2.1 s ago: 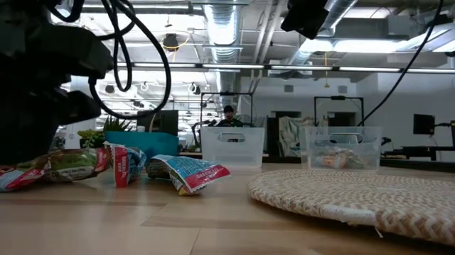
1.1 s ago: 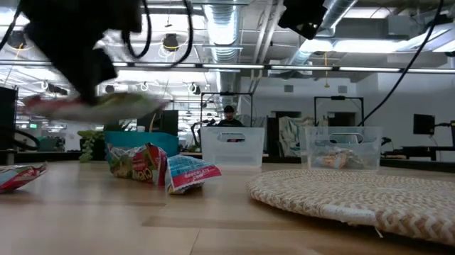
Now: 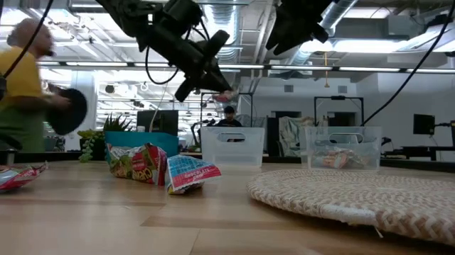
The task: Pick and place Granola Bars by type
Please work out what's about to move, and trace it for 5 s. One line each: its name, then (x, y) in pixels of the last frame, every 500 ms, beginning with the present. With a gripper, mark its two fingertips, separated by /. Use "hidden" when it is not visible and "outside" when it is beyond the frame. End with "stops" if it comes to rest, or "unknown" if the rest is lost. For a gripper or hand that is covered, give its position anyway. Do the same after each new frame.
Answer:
green and red granola bar: (226, 96) (230, 158) stops
green and red granola bar: (137, 164) (137, 164) (137, 164) (137, 164) (129, 167) (127, 167) (151, 137) (205, 93) (229, 117) (235, 153) (235, 154)
chocolate chip granola bar: (191, 174) (191, 174) (191, 174) (191, 174) (192, 174) (192, 174) (201, 172) (214, 170) stops
robot's left gripper: (231, 91)/(231, 91) (230, 98)/(235, 91) (215, 34)/(212, 23) (168, 91)/(158, 87) (137, 163)/(124, 162) (137, 173)/(126, 174) (142, 138)/(142, 138) (220, 81)/(220, 81) (227, 98)/(228, 98) (231, 100)/(237, 97) (223, 29)/(222, 20)
robot's right gripper: (268, 49)/(274, 54) (268, 49)/(274, 54) (285, 47)/(287, 53) (302, 25)/(299, 36) (307, 20)/(303, 31) (306, 20)/(301, 31) (303, 24)/(299, 34) (282, 45)/(285, 49) (278, 54)/(282, 57) (279, 54)/(282, 57) (301, 44)/(301, 54)

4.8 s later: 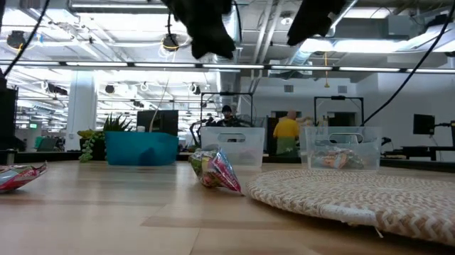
chocolate chip granola bar: (214, 170) (214, 170) (214, 170) (210, 146) (204, 107) (209, 75) (248, 86) (240, 126) (235, 149) stops
robot's left gripper: (233, 58)/(235, 51) (193, 3)/outside (117, 8)/outside outside outside outside (134, 38)/(138, 29) (126, 57)/(131, 49) (61, 26)/(48, 7) outside outside
robot's right gripper: (289, 39)/(289, 45) (290, 69)/(300, 91) (212, 111)/(244, 132) (193, 162)/(232, 169) (199, 163)/(208, 165) (199, 65)/(200, 65) (244, 80)/(245, 81) (237, 94)/(244, 96) (209, 60)/(219, 69) (213, 11)/(214, 37) (225, 10)/(223, 37)

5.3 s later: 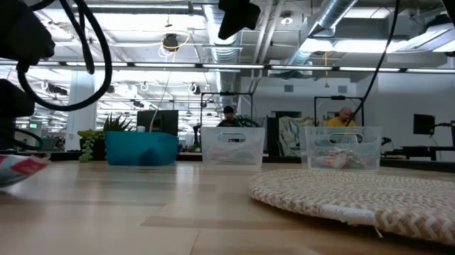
red and blue granola bar: (10, 170) (92, 94) (137, 111) (182, 128) (227, 145) stops
robot's left gripper: outside (80, 86)/(80, 86) (207, 78)/(207, 78) (228, 89)/(228, 89) (223, 101)/(228, 94) (223, 34)/(226, 22) outside outside outside outside outside
robot's right gripper: (226, 10)/(224, 37) outside/(230, 10) (257, 32)/(267, 35) (262, 44)/(272, 45) (270, 43)/(279, 43) (283, 12)/(286, 27) (310, 14)/(311, 35) outside/(298, 20) outside outside/(340, 11) outside/(349, 7)

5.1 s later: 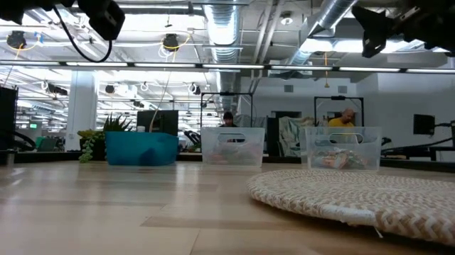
robot's left gripper: outside outside outside outside (72, 38)/(41, 19) (60, 53)/(29, 37) (78, 44)/(56, 31) (90, 39)/(71, 28) (85, 39)/(64, 27) stops
robot's right gripper: outside/(352, 9) outside/(359, 20) (398, 17)/(369, 37) (397, 35)/(369, 57) stops

